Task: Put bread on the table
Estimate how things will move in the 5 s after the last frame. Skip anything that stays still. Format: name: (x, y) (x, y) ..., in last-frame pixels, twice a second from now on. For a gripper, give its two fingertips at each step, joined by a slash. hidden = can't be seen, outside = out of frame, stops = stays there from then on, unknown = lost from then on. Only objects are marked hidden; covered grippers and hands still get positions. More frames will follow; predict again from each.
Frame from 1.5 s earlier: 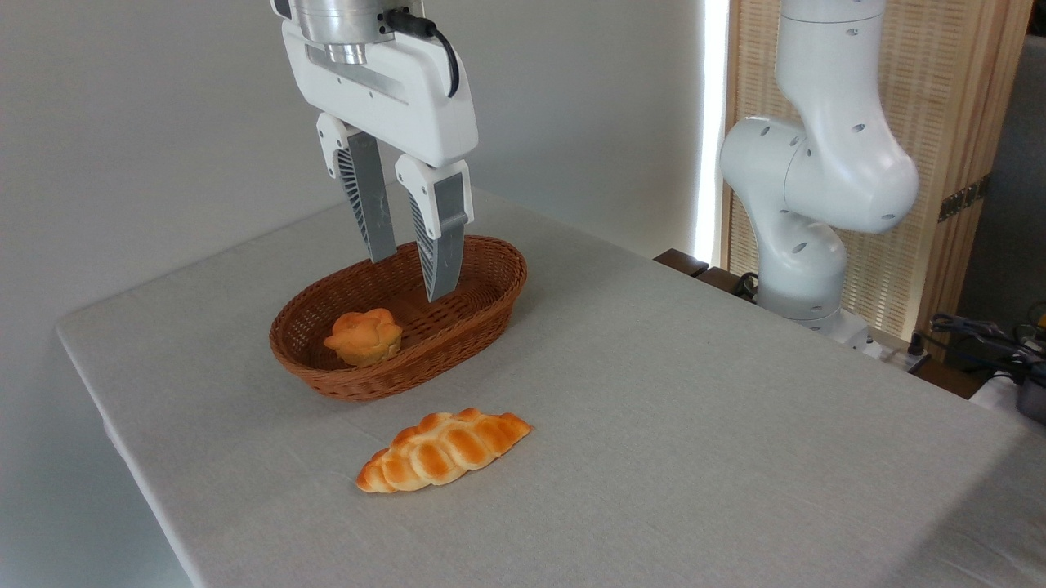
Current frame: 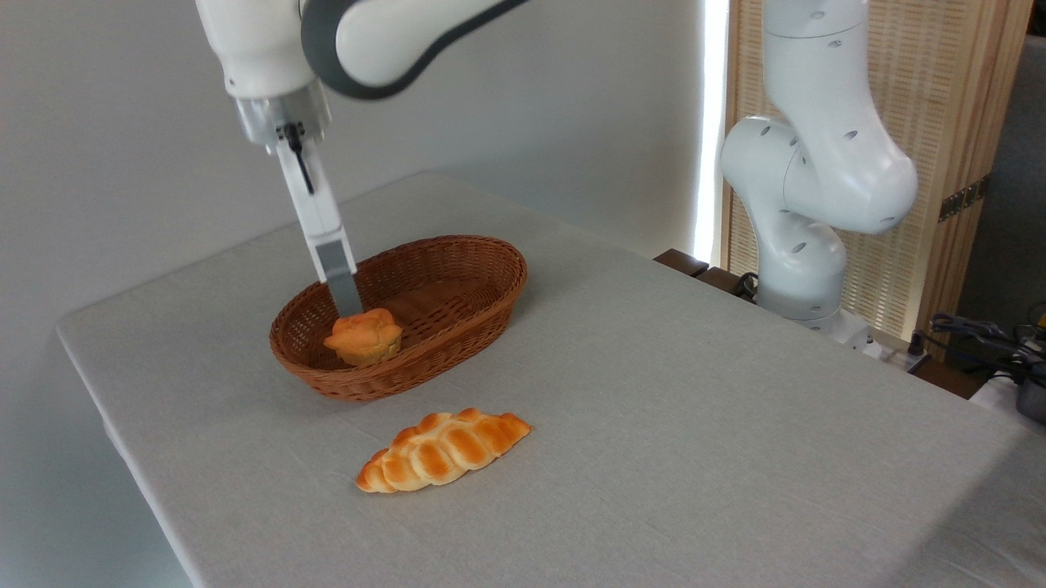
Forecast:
round bread roll: (364, 336) (364, 336) (365, 336) (367, 331) (368, 322) (426, 337) (498, 359) (557, 376) (560, 387) (556, 402) (556, 402)
robot gripper: (351, 317)/(343, 281) (362, 351)/(354, 312) (366, 363)/(359, 329) (366, 351)/(361, 326) (365, 331)/(363, 317) (421, 341)/(421, 329) (491, 359)/(494, 346) (548, 375)/(553, 358) (533, 385)/(538, 351) (487, 379)/(474, 331) (450, 341)/(410, 301)

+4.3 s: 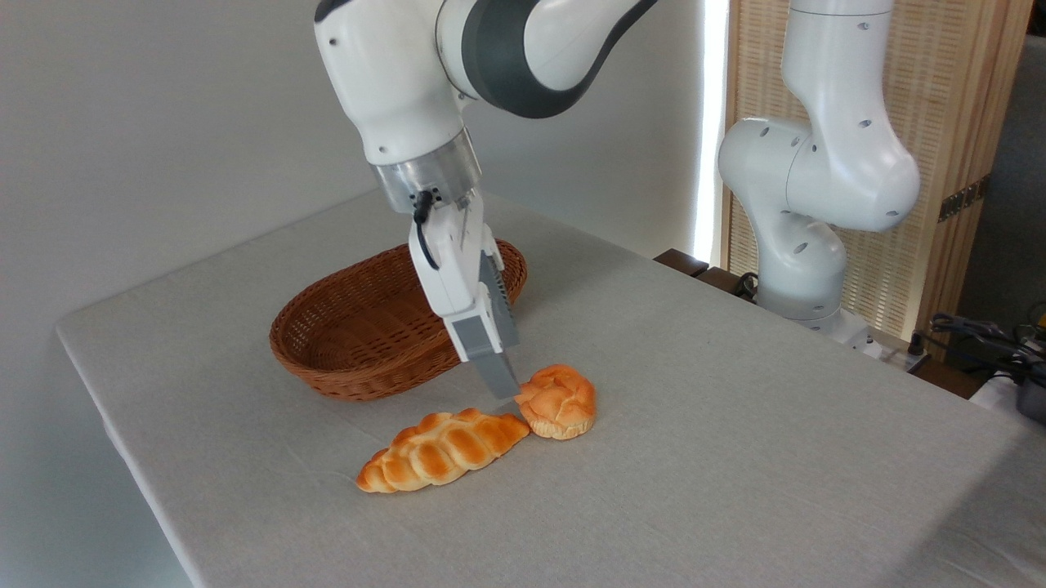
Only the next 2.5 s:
robot gripper: (508, 397)/(512, 345) (454, 351)/(417, 310) (445, 325)/(400, 287) (435, 299)/(384, 263) stops

